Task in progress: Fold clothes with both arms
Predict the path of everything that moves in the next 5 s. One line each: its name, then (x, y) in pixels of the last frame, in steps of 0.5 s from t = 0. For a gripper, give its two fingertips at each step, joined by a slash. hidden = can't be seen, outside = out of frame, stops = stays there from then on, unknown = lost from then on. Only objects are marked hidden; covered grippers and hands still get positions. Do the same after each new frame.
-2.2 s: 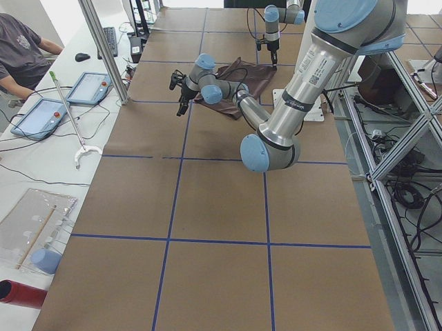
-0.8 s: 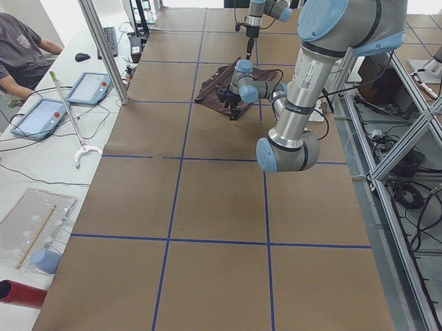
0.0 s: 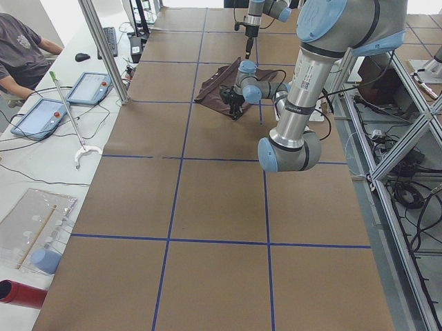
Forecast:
dark brown garment: (236, 87) (236, 87) (235, 87) (220, 96) (208, 104) stops
robot's left gripper: (235, 120)/(231, 113) (234, 116)/(234, 116) (224, 119)/(224, 119) (190, 124)/(190, 124) (165, 117)/(165, 117) (161, 115)/(161, 109) (165, 109)/(166, 97) (177, 107)/(178, 94) (181, 106)/(182, 93) stops
robot's right gripper: (247, 60)/(248, 57) (247, 60)/(248, 57) (247, 60)/(248, 57) (247, 61)/(248, 57) (245, 64)/(247, 61) (244, 66)/(245, 62) (240, 73)/(241, 67) (236, 83)/(236, 75) (237, 90)/(237, 80) (240, 91)/(240, 81) (242, 92)/(241, 81)

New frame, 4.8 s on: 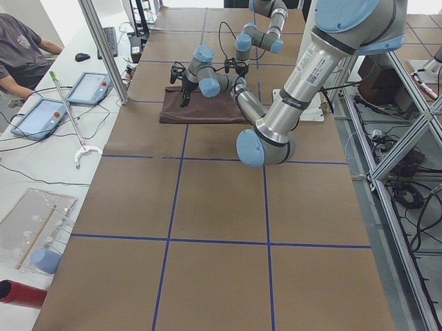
robot's left gripper: (181, 107)/(183, 93) (181, 106)/(183, 93) (181, 106)/(183, 93) (182, 105)/(183, 92) (183, 104)/(184, 90) (184, 102)/(185, 89) (184, 102)/(185, 89) (185, 104)/(186, 91) (186, 105)/(187, 91) (186, 104)/(188, 90) (189, 101)/(191, 87)
robot's right gripper: (241, 91)/(241, 81) (242, 92)/(242, 81) (242, 90)/(242, 80) (241, 87)/(240, 76) (241, 81)/(241, 70) (231, 79)/(230, 68) (211, 86)/(211, 75) (207, 90)/(207, 79) (206, 89)/(206, 78) (203, 81)/(203, 71) (196, 75)/(196, 66)

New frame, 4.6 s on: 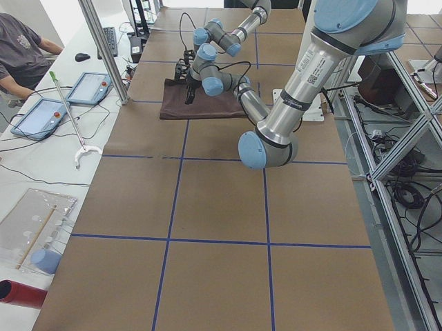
robot's left gripper: (187, 103)/(188, 89) (190, 101)/(192, 86) (207, 104)/(206, 90) (232, 111)/(227, 98) (247, 116)/(240, 105) (248, 118)/(242, 108) (248, 117)/(242, 109) (245, 113)/(244, 112) stops
robot's right gripper: (201, 79)/(200, 68) (195, 74)/(195, 65) (203, 67)/(203, 60) (218, 65)/(220, 58) (225, 66)/(227, 59) (226, 66)/(228, 60) (226, 66)/(228, 60) (226, 66)/(228, 59) (228, 70)/(230, 63) (233, 79)/(239, 73) (236, 86)/(244, 81)

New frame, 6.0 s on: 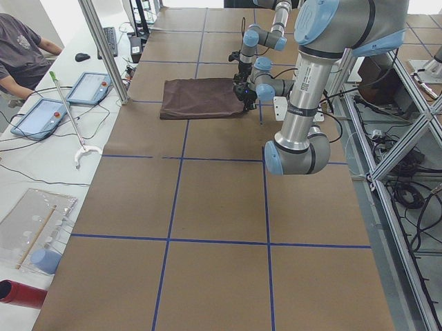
dark brown garment: (204, 99) (204, 99) (205, 98) (210, 99) (216, 100) (221, 101) (219, 101) (217, 102) (214, 103) (211, 104) (209, 105)
robot's left gripper: (245, 111)/(244, 111) (245, 111)/(245, 111) (245, 111)/(244, 111) (245, 111)/(245, 110) (248, 103)/(248, 103) (263, 95)/(263, 95) (262, 92)/(262, 92) (237, 95)/(236, 95) (225, 99)/(225, 99) (216, 100)/(216, 100) (188, 110)/(186, 104)
robot's right gripper: (237, 89)/(245, 83) (237, 89)/(243, 84) (238, 88)/(241, 85) (238, 87)/(238, 86) (241, 86)/(241, 85) (254, 80)/(254, 79) (247, 79)/(248, 79) (226, 79)/(227, 79) (215, 83)/(215, 82) (206, 83)/(206, 83) (185, 83)/(191, 80)

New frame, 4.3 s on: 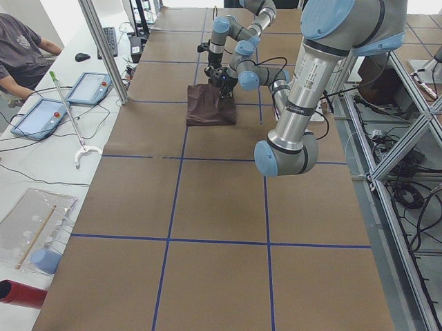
robot's left gripper: (220, 99)/(220, 99) (197, 107)/(196, 105) (177, 112)/(174, 99) (177, 113)/(176, 100) (175, 116)/(175, 103) (172, 119)/(173, 105) (170, 121)/(171, 107) (170, 120)/(171, 106) (168, 118)/(169, 104) (169, 119)/(170, 105) (178, 119)/(179, 106)
robot's right gripper: (210, 83)/(211, 83) (192, 84)/(195, 82) (177, 78)/(186, 73) (184, 78)/(192, 72) (210, 94)/(214, 85) (215, 103)/(216, 93) (211, 106)/(212, 96) (196, 105)/(197, 95) (177, 97)/(179, 87) (167, 82)/(169, 73) (172, 58)/(175, 51)

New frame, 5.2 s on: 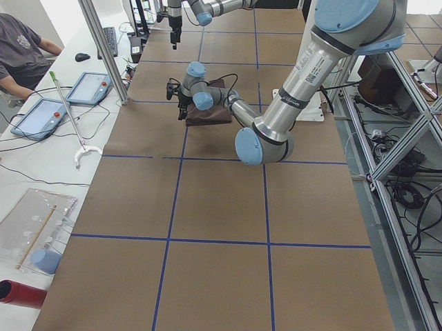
dark brown garment: (209, 103) (209, 103) (208, 104) (203, 107) (198, 109) stops
robot's left gripper: (179, 120)/(179, 107) (183, 122)/(183, 113) (186, 122)/(186, 114) (186, 118)/(186, 118) (175, 119)/(175, 119) (172, 123)/(172, 118) (171, 128)/(170, 116) (169, 127)/(169, 120) stops
robot's right gripper: (174, 52)/(178, 46) (179, 43)/(183, 37) stops

